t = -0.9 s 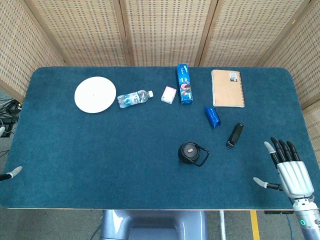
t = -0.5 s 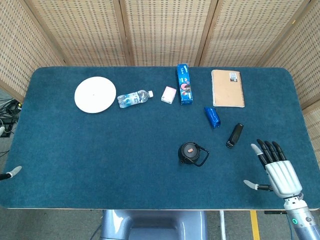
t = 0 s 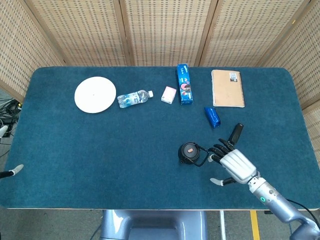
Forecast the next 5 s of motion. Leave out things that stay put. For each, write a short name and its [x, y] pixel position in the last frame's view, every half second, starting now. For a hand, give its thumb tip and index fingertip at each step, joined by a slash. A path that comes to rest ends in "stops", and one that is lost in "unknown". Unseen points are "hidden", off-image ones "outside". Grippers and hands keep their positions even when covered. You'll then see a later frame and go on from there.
right robot hand: [210, 179]/[209, 160] [193, 170]/[192, 152] [194, 170]/[194, 156] [196, 172]/[197, 159] [194, 173]/[196, 162] [194, 173]/[197, 162] [195, 174]/[198, 163] [195, 175]/[198, 164] stops

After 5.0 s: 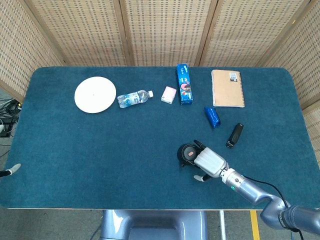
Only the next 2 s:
right robot hand: [194, 176]/[198, 165] [192, 179]/[196, 165] [186, 176]/[193, 161] [182, 168]/[192, 157] [182, 154]/[191, 156]

